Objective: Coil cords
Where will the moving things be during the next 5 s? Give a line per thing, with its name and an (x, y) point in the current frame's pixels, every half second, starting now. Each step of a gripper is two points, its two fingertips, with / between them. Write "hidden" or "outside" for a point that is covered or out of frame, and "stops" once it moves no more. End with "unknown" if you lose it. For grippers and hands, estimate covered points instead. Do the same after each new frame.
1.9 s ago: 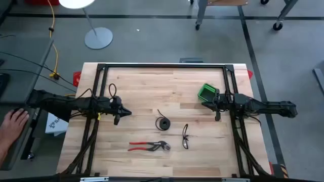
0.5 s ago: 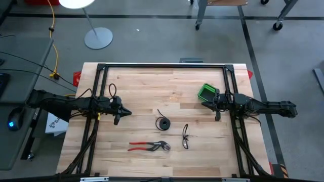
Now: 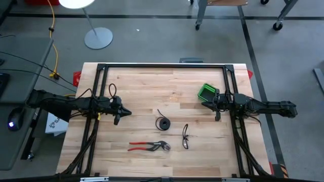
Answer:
robot's left gripper: (131, 113)/(131, 114) (131, 113)/(131, 114) (131, 112)/(131, 113) (140, 94)/(140, 94) (139, 68)/(139, 68) (141, 76)/(141, 76) (144, 110)/(144, 110) (155, 120)/(158, 123) (161, 124)/(166, 124) (164, 123)/(164, 123) (163, 108)/(163, 108)
robot's right gripper: (201, 104)/(201, 104) (201, 104)/(201, 104) (201, 104)/(201, 104) (201, 104)/(201, 104) (201, 102)/(201, 102) (203, 91)/(203, 91) (186, 115)/(186, 114) (196, 125)/(199, 119) (197, 122)/(199, 115) (197, 121)/(198, 115) (191, 110)/(192, 108)

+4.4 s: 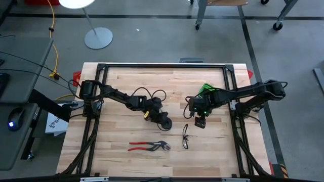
black cord spool: (167, 123) (161, 119) (156, 116) (150, 112) (155, 95) (158, 85) (158, 86) (157, 79) (154, 60) (154, 61) (157, 66)
robot's left gripper: (162, 123)/(164, 123) (165, 113)/(165, 113) (147, 107)/(147, 107) (147, 110)/(147, 110) (154, 90)/(153, 90) (154, 85)/(154, 85) (154, 87)/(154, 87) (155, 78)/(155, 78) (149, 55)/(149, 55) (150, 66)/(150, 66) (148, 68)/(148, 68)
robot's right gripper: (197, 122)/(198, 115) (195, 112)/(196, 110) (172, 102)/(173, 99) (163, 101)/(164, 94) (161, 96)/(162, 89) (154, 89)/(156, 84) (157, 81)/(157, 81) (173, 78)/(173, 78) (173, 91)/(174, 89) (168, 80)/(170, 74) (157, 78)/(158, 71)

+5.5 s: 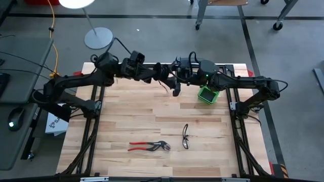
black cord spool: (161, 72) (163, 70) (163, 66) (157, 75) (159, 92) (176, 114) (188, 103) (182, 103) (176, 110) stops
robot's left gripper: (158, 73)/(157, 73) (161, 72)/(161, 72) (159, 67)/(158, 66) (155, 81)/(154, 79) (142, 85)/(143, 87) (141, 93)/(143, 96) (153, 105)/(155, 107) (154, 107)/(156, 109) (142, 106)/(144, 109) (158, 103)/(159, 106) (171, 106)/(173, 109)
robot's right gripper: (156, 76)/(157, 68) (156, 73)/(157, 69) (161, 71)/(161, 71) (168, 76)/(168, 76) (173, 78)/(173, 78) (181, 76)/(181, 76) (196, 52)/(196, 52) (187, 56)/(187, 56) (182, 70)/(185, 62) (204, 80)/(209, 73) (205, 78)/(210, 71)

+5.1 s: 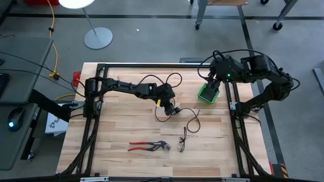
black cord spool: (176, 111) (177, 111) (175, 103) (160, 82) (157, 74) (157, 72) (158, 64) (151, 48) (149, 55) (147, 62) (146, 67)
robot's left gripper: (171, 107)/(173, 109) (173, 107)/(174, 109) (172, 102)/(172, 102) (155, 78)/(155, 78) (151, 70)/(151, 70) (150, 70)/(150, 70) (154, 61)/(154, 61) (141, 46)/(141, 46) (136, 67)/(136, 67) (138, 62)/(138, 62) (143, 65)/(143, 65)
robot's right gripper: (205, 78)/(210, 71) (205, 78)/(210, 70) (203, 78)/(208, 70) (186, 82)/(189, 74) (168, 81)/(171, 72) (167, 74)/(167, 73) (162, 74)/(162, 74) (169, 86)/(169, 86) (170, 93)/(171, 89) (171, 84)/(173, 75) (166, 77)/(167, 67)

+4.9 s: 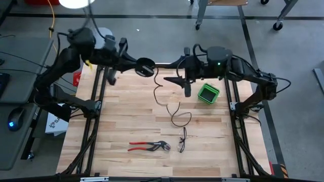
black cord spool: (145, 67) (149, 68) (153, 69) (157, 70) (159, 69) (161, 68) (160, 69) (158, 68) (153, 62) (147, 54) (147, 47)
robot's left gripper: (142, 64)/(142, 64) (143, 63)/(143, 63) (150, 66)/(150, 66) (152, 66)/(152, 66) (154, 66)/(154, 66) (139, 63)/(140, 68) (151, 70)/(152, 77) (153, 71)/(154, 77) (155, 73)/(155, 73) (144, 60)/(144, 60) (139, 47)/(139, 47)
robot's right gripper: (164, 78)/(164, 68) (167, 78)/(168, 68) (163, 79)/(163, 72) (162, 78)/(163, 71) (163, 74)/(163, 73) (165, 72)/(165, 72) (162, 74)/(162, 74) (162, 74)/(162, 74) (162, 74)/(162, 74) (169, 73)/(171, 65) (157, 74)/(159, 66)

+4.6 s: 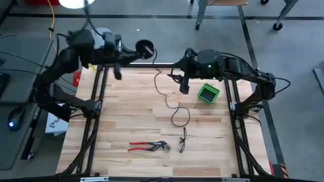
black cord spool: (145, 49) (148, 47) (151, 45) (154, 45) (157, 54) (156, 63) (148, 57) (140, 52) (138, 44) (138, 37) (139, 32)
robot's left gripper: (142, 55)/(142, 55) (139, 45)/(139, 45) (139, 39)/(139, 39) (149, 50)/(149, 50) (154, 57)/(154, 57) (153, 69)/(153, 69) (141, 74)/(141, 74) (137, 57)/(137, 57) (138, 44)/(138, 44) (138, 38)/(138, 38) (131, 34)/(131, 34)
robot's right gripper: (167, 75)/(169, 68) (157, 73)/(158, 65) (150, 70)/(150, 69) (144, 71)/(144, 71) (145, 61)/(145, 61) (148, 49)/(148, 49) (149, 46)/(149, 46) (152, 49)/(152, 49) (153, 53)/(153, 52) (153, 57)/(155, 50) (153, 60)/(155, 54)

